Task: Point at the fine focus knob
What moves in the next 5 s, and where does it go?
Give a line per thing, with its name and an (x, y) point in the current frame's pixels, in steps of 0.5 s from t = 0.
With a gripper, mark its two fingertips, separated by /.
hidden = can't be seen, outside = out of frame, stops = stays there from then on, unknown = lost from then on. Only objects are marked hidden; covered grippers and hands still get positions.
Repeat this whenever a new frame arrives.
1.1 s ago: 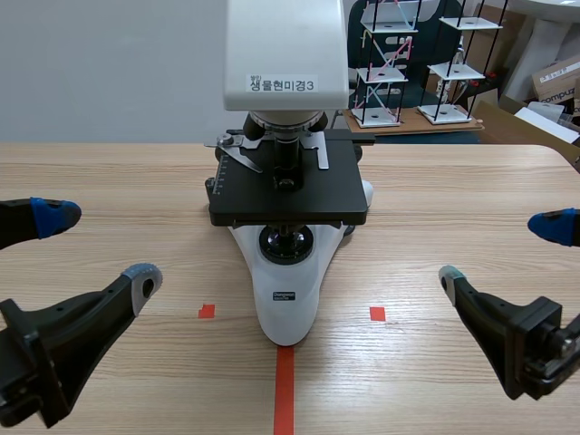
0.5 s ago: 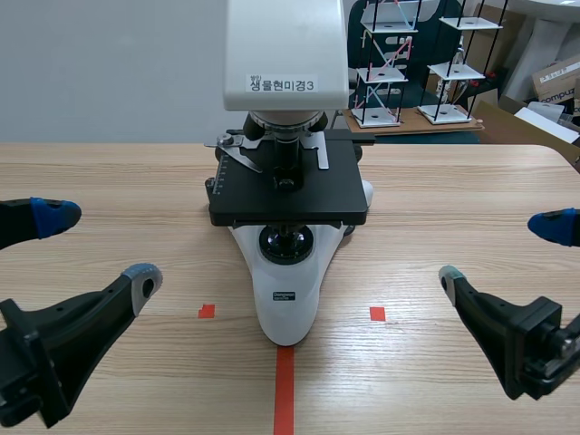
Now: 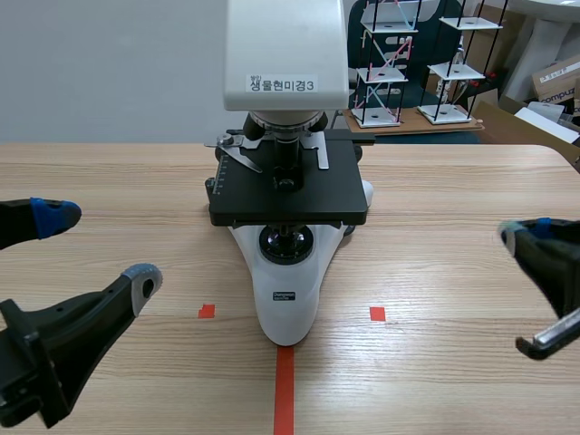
robot's right gripper: (514, 234)/(517, 232) (564, 229)/(565, 229) (523, 185)/(523, 185) (492, 134)/(492, 134) (460, 137)/(460, 137) (456, 137)/(456, 137) (452, 140)/(452, 140) stops

